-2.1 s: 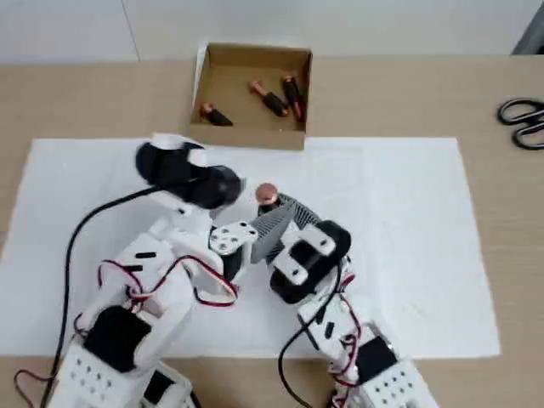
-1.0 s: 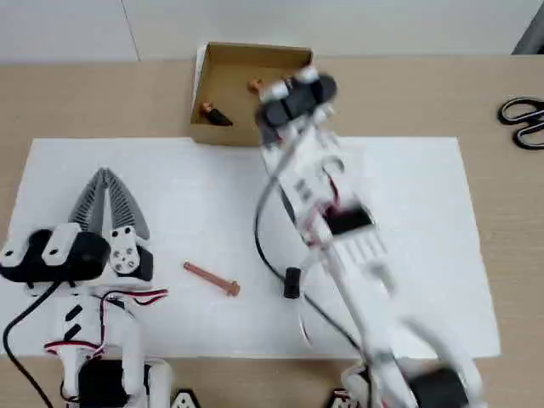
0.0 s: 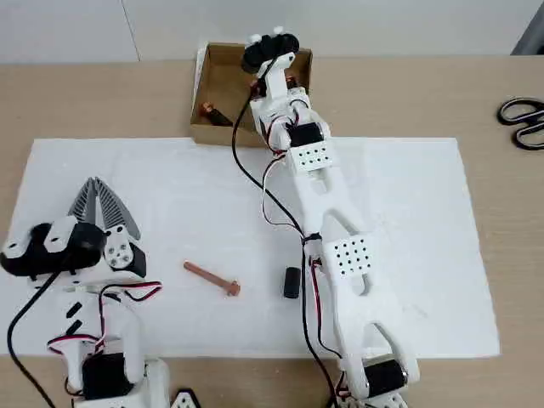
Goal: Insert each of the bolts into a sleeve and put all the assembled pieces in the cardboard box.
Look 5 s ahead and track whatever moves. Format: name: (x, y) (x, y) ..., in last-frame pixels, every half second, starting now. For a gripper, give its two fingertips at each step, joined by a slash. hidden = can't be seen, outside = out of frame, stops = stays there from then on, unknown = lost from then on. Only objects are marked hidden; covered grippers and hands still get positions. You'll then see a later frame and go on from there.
copper bolt: (262, 96) (258, 106) (244, 120) stops
black sleeve: (292, 282) (292, 282) (292, 282) (292, 282) (292, 282) (292, 282) (292, 282) (290, 283) (284, 275) (274, 244) (287, 218)
left gripper: (91, 178)/(96, 177) (98, 183)/(104, 182) (98, 182)/(104, 182) (101, 189)/(106, 189) (104, 199)/(109, 199) (107, 218)/(113, 218) (107, 218)/(113, 218) (107, 218)/(113, 218) (105, 214)/(112, 214) (123, 213)/(130, 216) (166, 216)/(165, 241)
right gripper: (258, 94)/(275, 90) (253, 109)/(277, 100) (286, 99)/(311, 95) (279, 136)/(305, 131) (274, 184)/(305, 174) (278, 261)/(320, 237) (278, 271)/(318, 248) (278, 279)/(304, 266) (275, 276)/(293, 270) (265, 248)/(283, 241) (275, 221)/(296, 212)

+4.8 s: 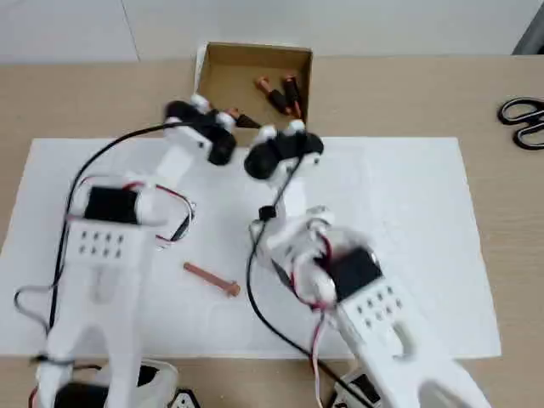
copper bolt: (212, 279) (212, 279) (212, 279) (212, 279) (212, 279) (212, 280) (211, 281) (210, 284) (205, 295) hidden hidden
black sleeve: (268, 216) (317, 219) (346, 220) (361, 220) (373, 219) (372, 220) (372, 221) (371, 221) (371, 221) (371, 221) (346, 218)
left gripper: (155, 219)/(159, 227) (174, 226)/(172, 255) (190, 239)/(183, 273) (205, 251)/(195, 290) (217, 261)/(205, 302) (217, 267)/(207, 297) (216, 272)/(209, 292) (214, 278)/(210, 290) (210, 289)/(207, 301) (206, 260)/(205, 271) (199, 200)/(201, 208)
right gripper: (258, 223)/(276, 214) (305, 218)/(326, 213) (334, 215)/(355, 213) (349, 213)/(370, 212) (361, 211)/(382, 212) (361, 212)/(381, 212) (361, 213)/(381, 212) (360, 213)/(381, 212) (360, 213)/(381, 212) (360, 213)/(381, 212) (334, 214)/(354, 210)

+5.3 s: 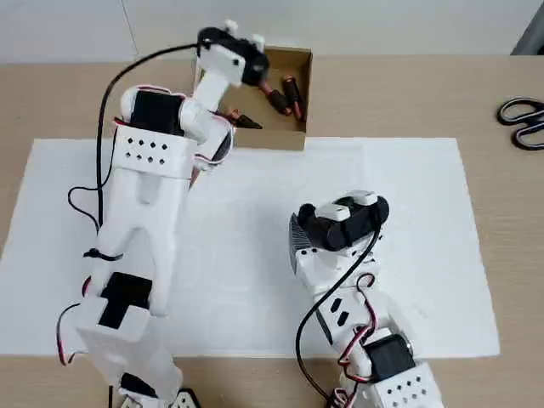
copper bolt: (190, 178) (207, 122) (233, 126) (254, 144) (261, 182) (264, 186) (264, 179) (262, 173) (260, 173) (257, 168) (260, 165)
black sleeve: (307, 214) (300, 209) (283, 210) (271, 212) (269, 213) stops
left gripper: (190, 167)/(200, 173) (201, 115)/(212, 119) (228, 124)/(242, 128) (246, 140)/(263, 145) (248, 172)/(268, 182) (253, 179)/(271, 187) (255, 173)/(272, 180) (252, 166)/(270, 174) (249, 166)/(267, 173) (241, 158)/(261, 163) (244, 153)/(265, 158)
right gripper: (294, 214)/(314, 207) (287, 209)/(309, 200) (270, 211)/(290, 199) (259, 213)/(277, 199) (258, 215)/(274, 200) (259, 216)/(275, 200) (259, 216)/(276, 200) (258, 215)/(275, 200) (258, 215)/(274, 200) (258, 220)/(274, 205) (260, 217)/(278, 203)

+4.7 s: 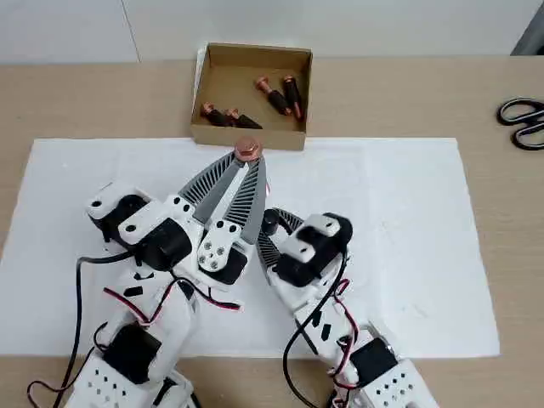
copper bolt: (256, 165) (264, 165) (258, 163) (252, 160) (251, 160) (256, 164) (262, 167) (266, 176) (270, 188) (273, 199) (283, 193)
black sleeve: (269, 222) (273, 212) (270, 212) (268, 212) (268, 211) (271, 207) (275, 203) (275, 204) (275, 206) (275, 207) hidden
left gripper: (238, 152)/(259, 156) (247, 154)/(269, 159) (241, 151)/(264, 157) (236, 149)/(259, 154) (235, 148)/(258, 155) (242, 152)/(264, 160) (249, 156)/(270, 165) (255, 164)/(280, 176) (260, 174)/(292, 190) (265, 184)/(303, 203) (218, 180)/(245, 192)
right gripper: (258, 224)/(275, 209) (261, 213)/(280, 200) (259, 213)/(276, 199) (256, 213)/(273, 198) (256, 211)/(272, 195) (260, 207)/(276, 191) (263, 203)/(279, 187) (262, 203)/(280, 187) (261, 204)/(281, 187) (259, 206)/(281, 188) (267, 195)/(290, 178)

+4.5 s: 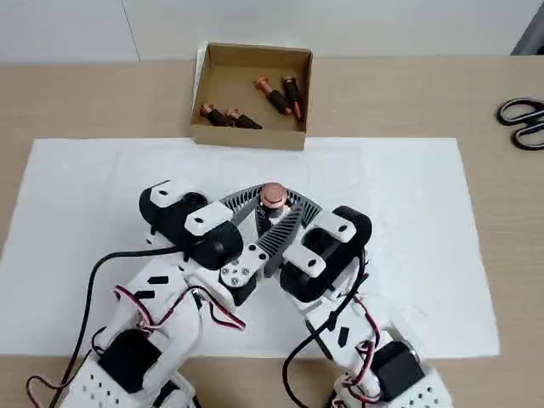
copper bolt: (273, 199) (283, 193) (292, 187) (304, 176) (301, 122) (278, 59) (266, 67) (253, 76) (252, 77) (250, 85) (241, 99)
black sleeve: (275, 207) hidden hidden hidden hidden hidden hidden (252, 85) (254, 83) (252, 92) (248, 108)
left gripper: (265, 184)/(303, 203) (218, 180)/(245, 192) (172, 175)/(186, 180) (146, 172)/(153, 173) (142, 170)/(148, 171) (130, 168)/(136, 169) stops
right gripper: (259, 206)/(281, 188) (267, 195)/(290, 178) (276, 184)/(299, 168) (287, 168)/(311, 154) (286, 114)/(311, 100) (265, 57)/(288, 42) (255, 64)/(273, 50) (245, 72)/(258, 58) (242, 74)/(255, 57) (257, 65)/(271, 47) (281, 58)/(298, 44)

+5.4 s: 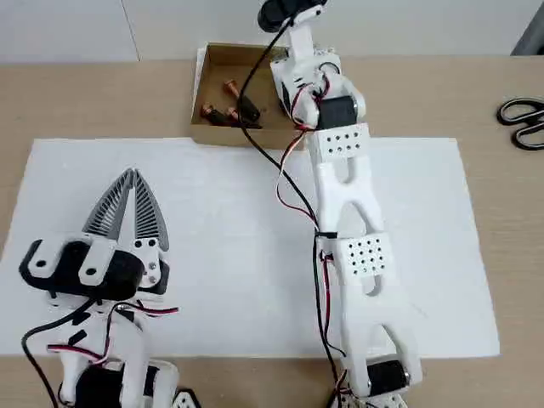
left gripper: (130, 168)/(136, 169) (130, 168)/(136, 169) (139, 180)/(145, 181) (156, 218)/(162, 219) (163, 235)/(169, 235) (159, 243)/(165, 243) (148, 249)/(154, 249) stops
right gripper: (286, 65)/(312, 57) (289, 88)/(314, 82) (306, 105)/(332, 97) (327, 173)/(344, 167) (376, 217)/(386, 215) (393, 242)/(400, 242) (385, 259)/(392, 259) (382, 269)/(388, 269) stops

